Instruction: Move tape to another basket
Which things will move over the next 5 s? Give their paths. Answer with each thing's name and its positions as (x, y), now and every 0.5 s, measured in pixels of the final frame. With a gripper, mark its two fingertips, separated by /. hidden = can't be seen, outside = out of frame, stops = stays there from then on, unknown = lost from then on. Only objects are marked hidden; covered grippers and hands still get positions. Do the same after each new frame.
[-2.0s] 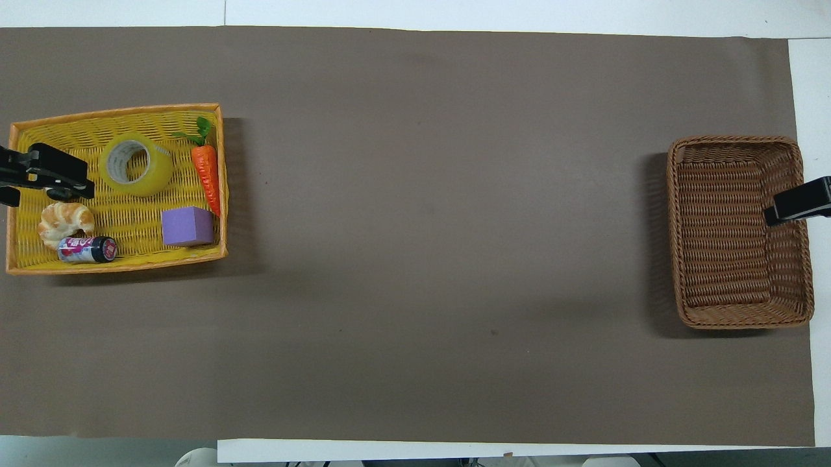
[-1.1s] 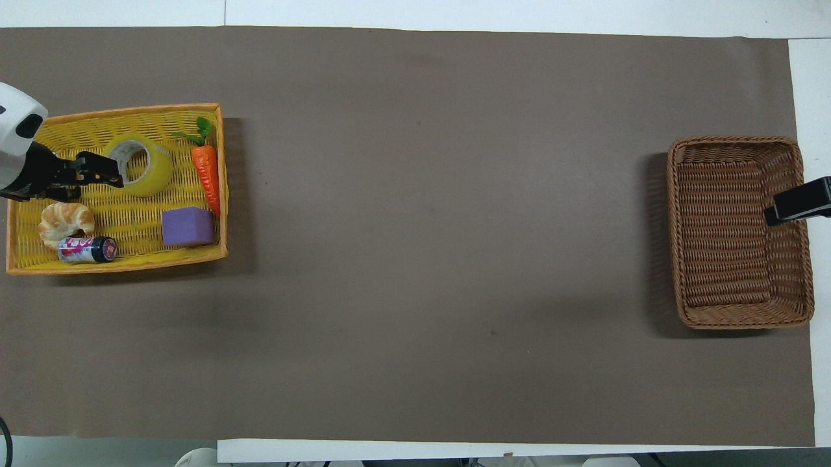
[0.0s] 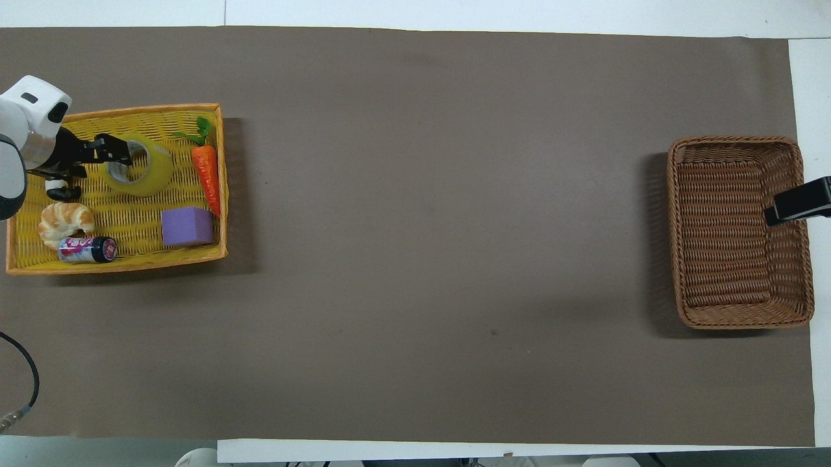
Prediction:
yellow tape roll: (136, 165) (136, 165) (141, 170) (176, 145) (347, 178) (379, 186) (387, 189) (392, 191) stops
robot's left gripper: (124, 159)/(82, 171) (133, 171)/(100, 179) (125, 176)/(115, 178) (155, 154)/(143, 156) (332, 181)/(319, 182) (360, 191)/(348, 192) (367, 195)/(355, 197) (371, 197)/(359, 199) stops
robot's right gripper: outside/(771, 217) outside/(771, 217) outside/(771, 217) outside/(771, 217) outside/(772, 217) (764, 202)/(712, 200) (581, 188)/(565, 162) (458, 193)/(445, 164) (436, 202)/(419, 176) (426, 206)/(407, 182) (416, 200)/(405, 186)

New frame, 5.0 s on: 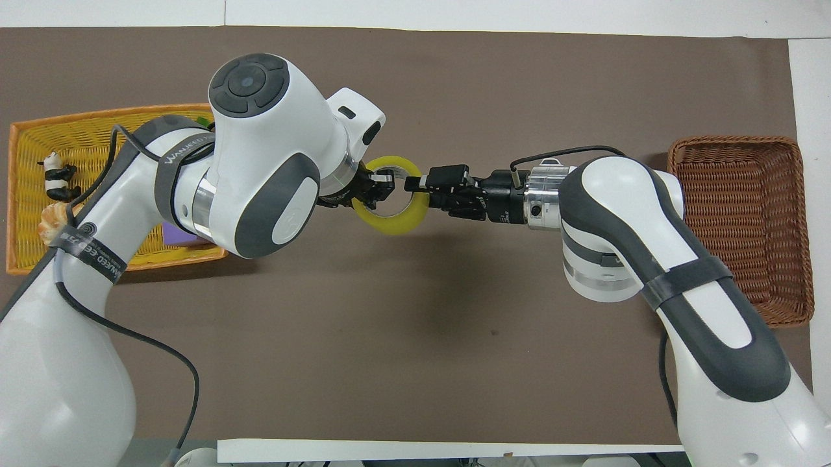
yellow tape roll: (391, 196) (392, 192) (398, 186) (524, 155) (706, 176) (750, 240) (727, 252) (736, 247) (742, 243) stops
robot's left gripper: (370, 202)/(358, 203) (374, 202)/(356, 204) (358, 189)/(299, 200) (187, 147)/(128, 168) (63, 130)/(7, 162) (57, 128)/outside (77, 156)/(0, 176) (84, 168)/(9, 186) (73, 168)/outside stops
robot's right gripper: (416, 200)/(405, 186) (417, 199)/(405, 185) (419, 198)/(407, 184) (537, 165)/(526, 155) (738, 185)/(732, 179) (777, 242)/(772, 243) (753, 252)/(748, 253) (764, 244)/(755, 246) outside/(809, 222) outside/(791, 212) outside/(819, 211)

